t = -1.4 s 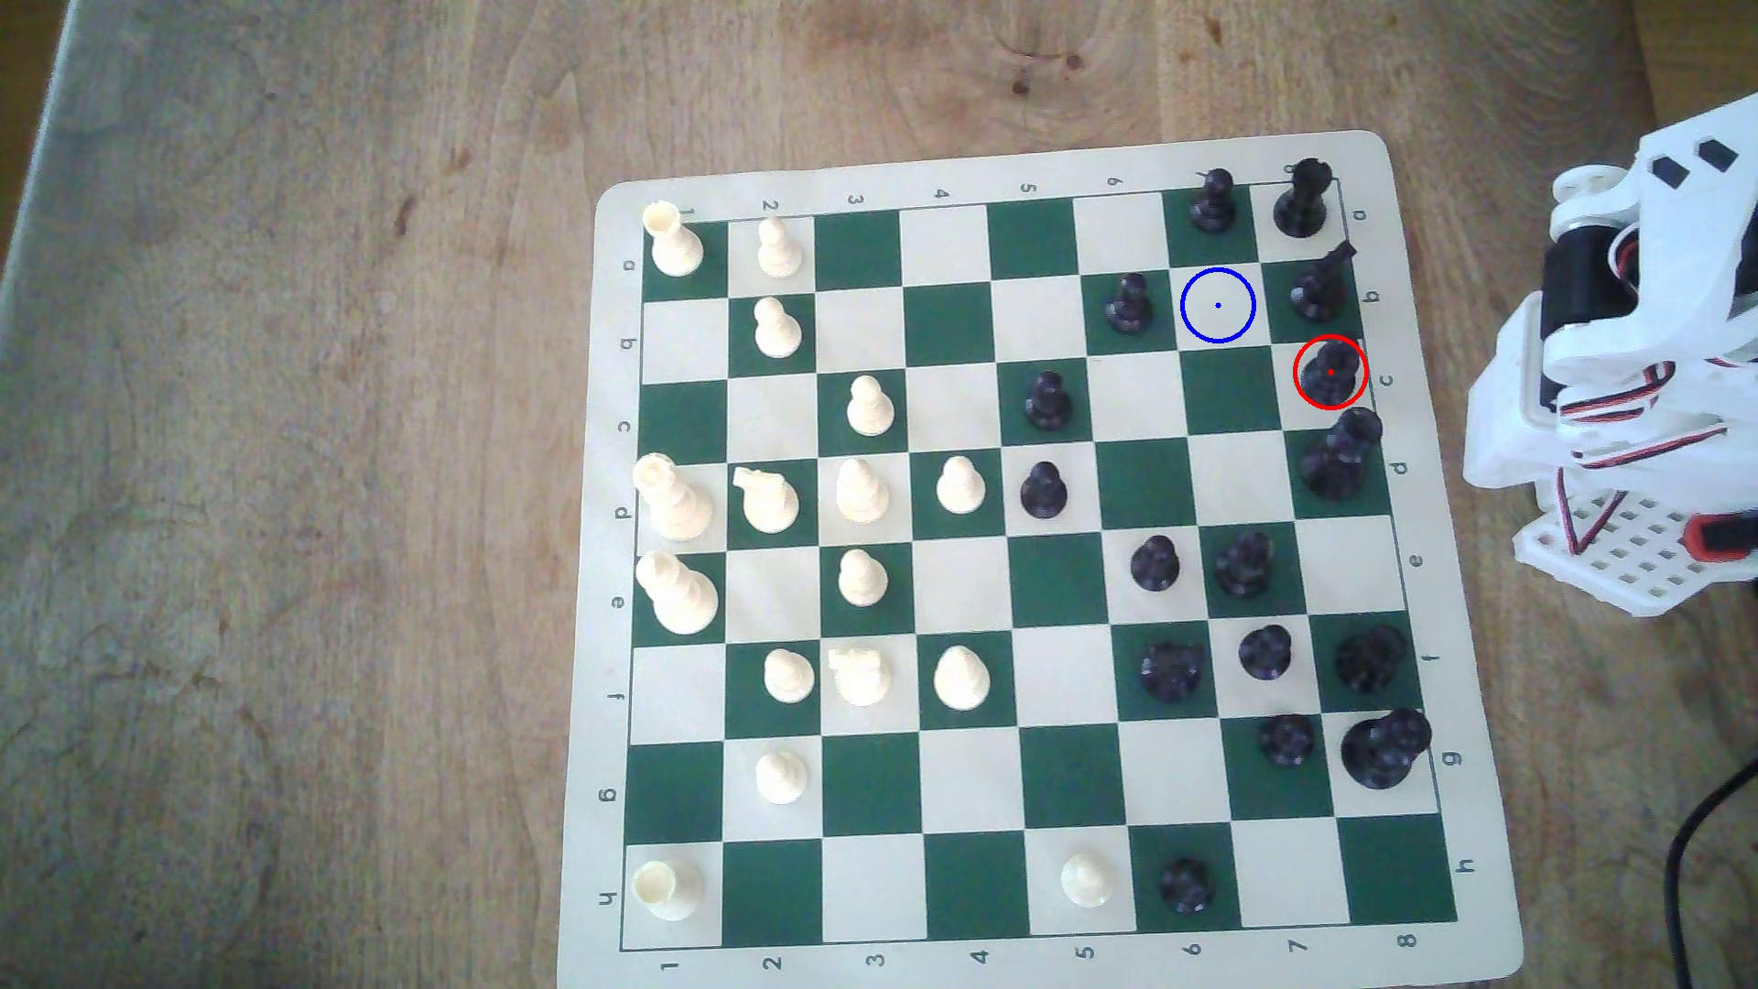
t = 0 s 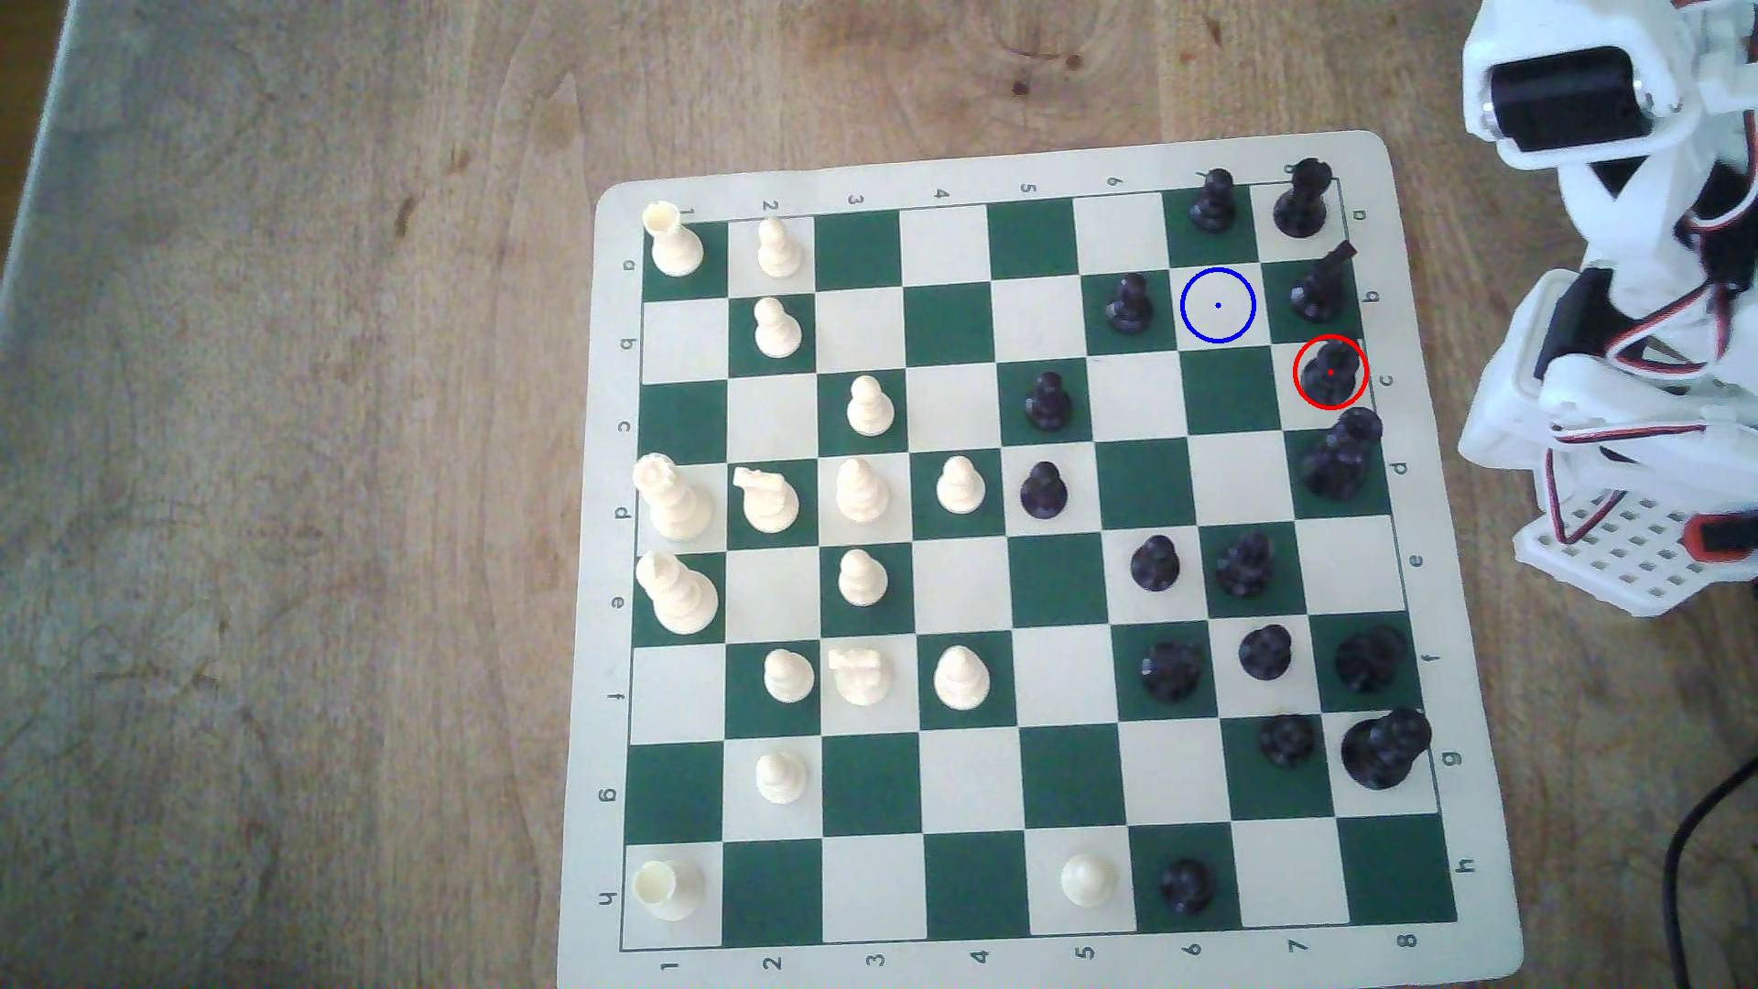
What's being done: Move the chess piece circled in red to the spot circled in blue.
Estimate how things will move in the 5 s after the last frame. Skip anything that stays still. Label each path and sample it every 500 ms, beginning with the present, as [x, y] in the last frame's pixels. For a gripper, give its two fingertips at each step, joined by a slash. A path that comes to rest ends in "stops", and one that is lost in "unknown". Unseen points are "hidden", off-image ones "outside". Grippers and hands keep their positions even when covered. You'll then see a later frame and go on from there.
black chess bishop: [1329, 371] [1329, 371] [1329, 371] [1329, 371] [1329, 371] [1329, 371] [1329, 371] [1329, 371] [1334, 373] [1313, 341] [1265, 298]
gripper: outside outside [1415, 224]/[1414, 225] [1397, 306]/[1383, 334] [1379, 318]/[1360, 354] [1370, 342]/[1352, 377] [1345, 334]/[1327, 368] [1343, 339]/[1329, 365] [1345, 340]/[1337, 355] [1346, 303]/[1338, 319] [1277, 270]/[1270, 285]

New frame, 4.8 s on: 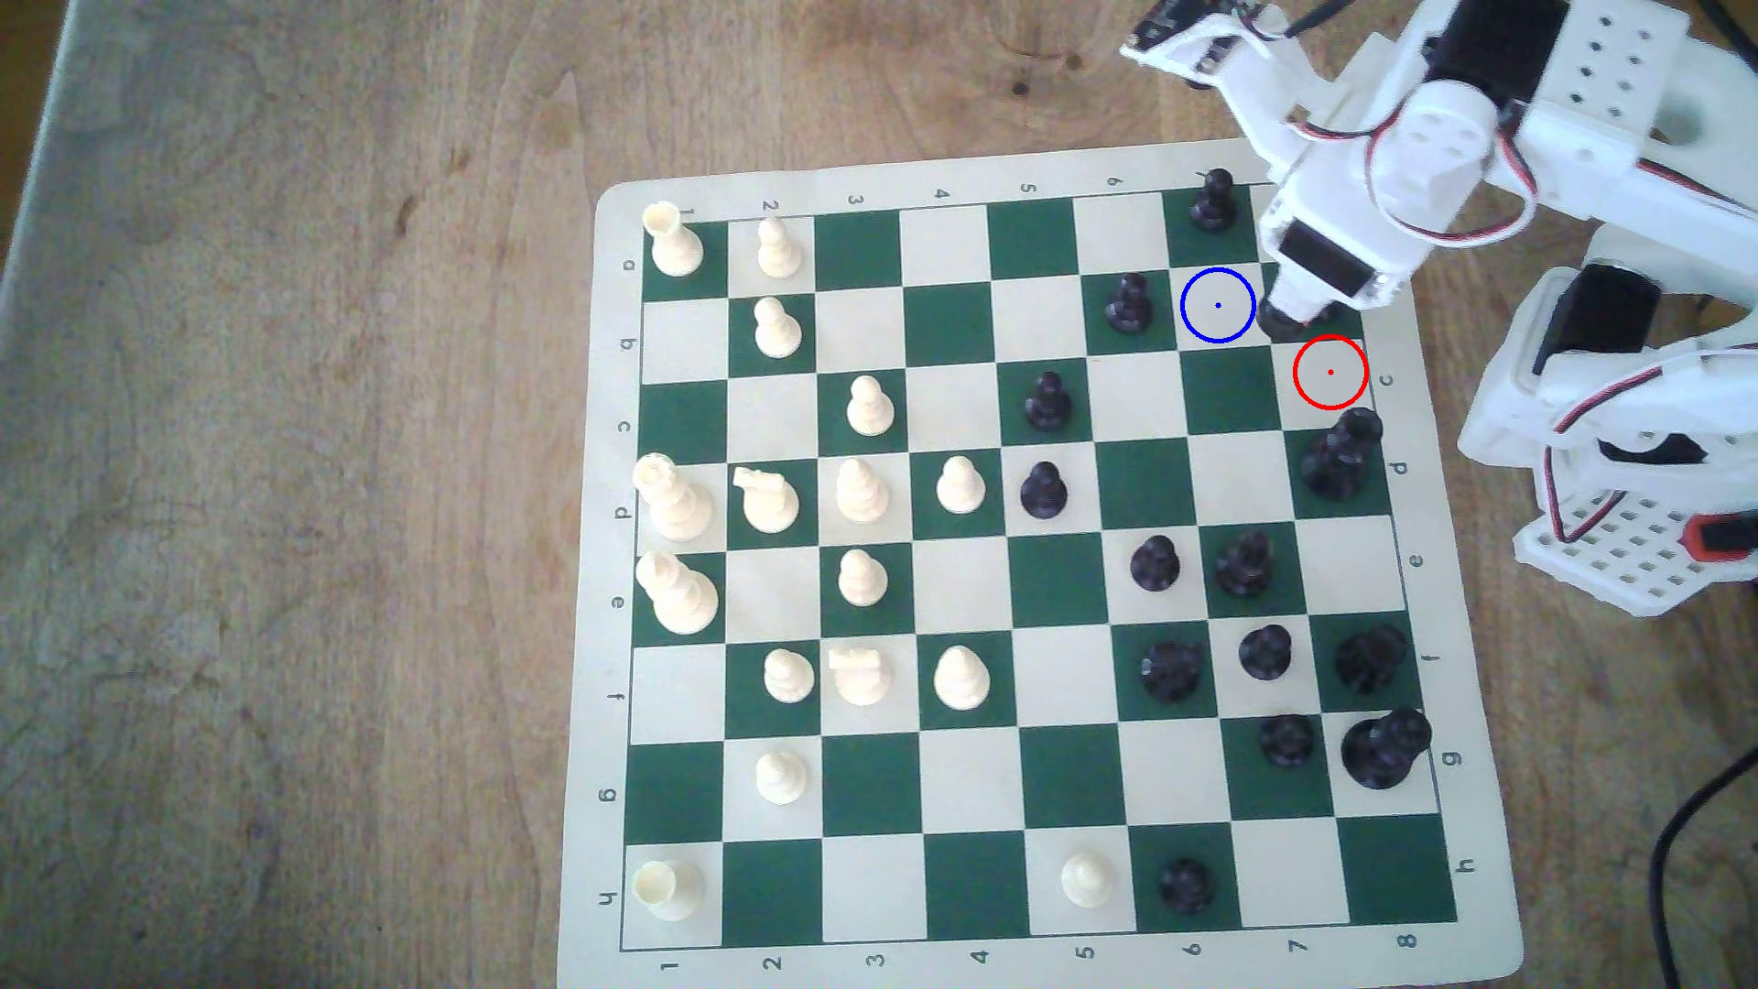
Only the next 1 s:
black chess bishop: [1288, 308] [1231, 283] [1223, 293]
gripper: [1306, 274]/[1299, 289] [1245, 248]/[1237, 263] [1223, 254]/[1215, 268]

